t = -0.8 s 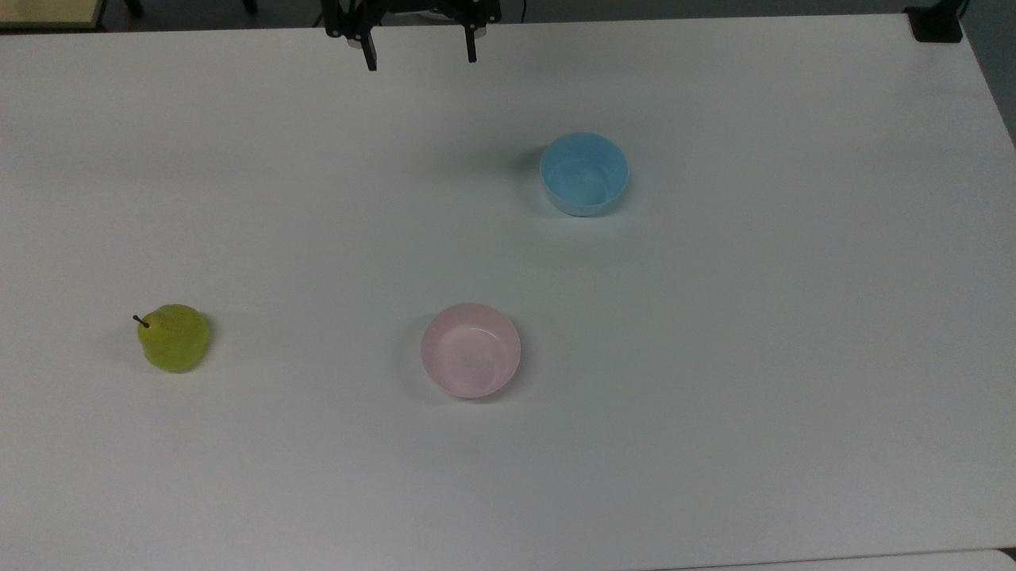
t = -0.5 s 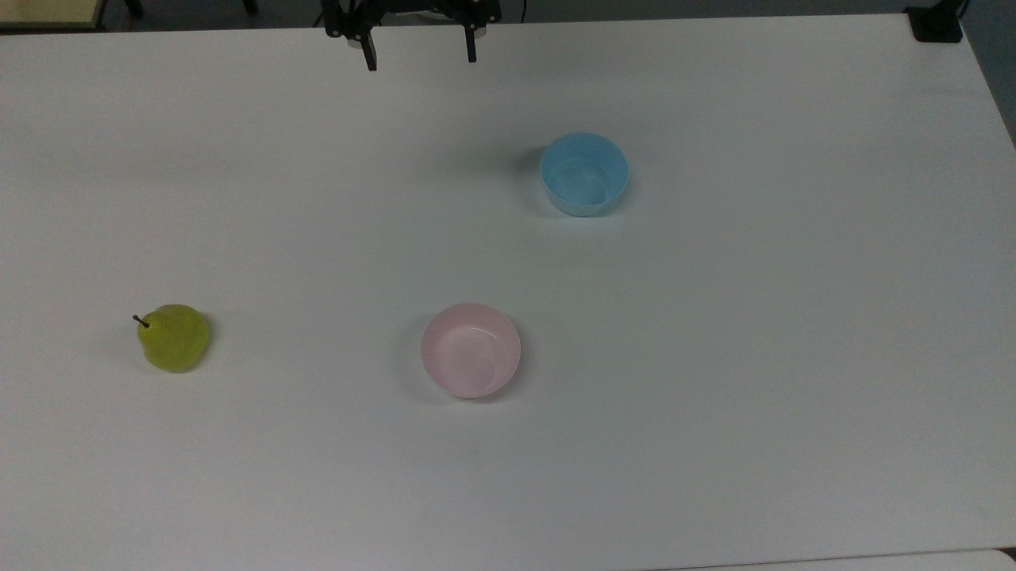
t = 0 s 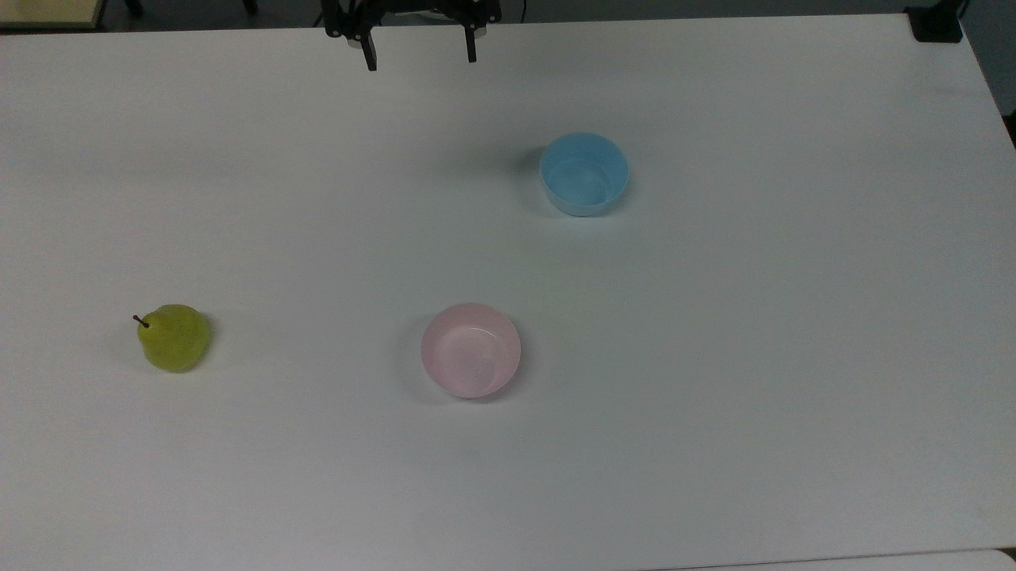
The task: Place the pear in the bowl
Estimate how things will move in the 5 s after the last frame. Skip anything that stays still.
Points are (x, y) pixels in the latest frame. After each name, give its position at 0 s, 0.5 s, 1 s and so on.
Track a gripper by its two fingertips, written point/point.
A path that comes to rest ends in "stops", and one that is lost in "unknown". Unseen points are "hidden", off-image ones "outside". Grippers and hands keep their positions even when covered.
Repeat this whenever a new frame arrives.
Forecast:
green pear: (175, 338) (175, 338) (175, 338) (175, 338) (175, 338) (175, 338) (174, 339) (165, 341) (190, 301) (302, 270) (414, 263)
gripper: (375, 64)/(466, 57) (351, 66)/(442, 56) (248, 105)/(337, 85) (153, 185)/(243, 176) (112, 278)/(197, 277) (121, 316)/(202, 315) (144, 331)/(198, 330) (142, 332)/(193, 331) (142, 297)/(200, 295) (255, 241)/(317, 235) (379, 249)/(438, 239)

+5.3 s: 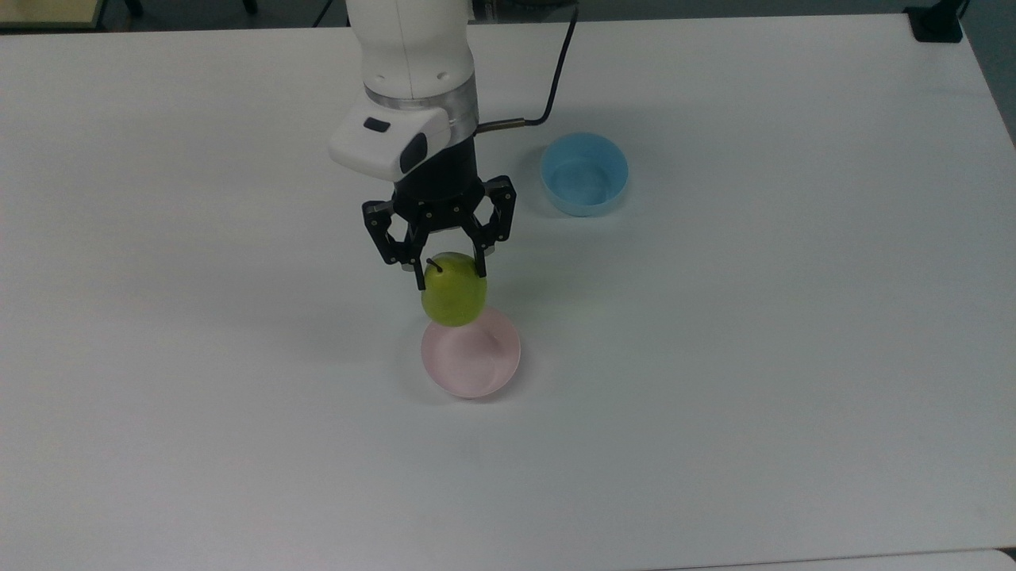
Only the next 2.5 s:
green pear: (454, 289) (463, 320) (472, 351) stops
gripper: (422, 283)/(476, 273) (443, 326)/(492, 316) (452, 349)/(498, 339) (443, 354)/(500, 343) (419, 336)/(497, 324) (360, 197)/(450, 190)

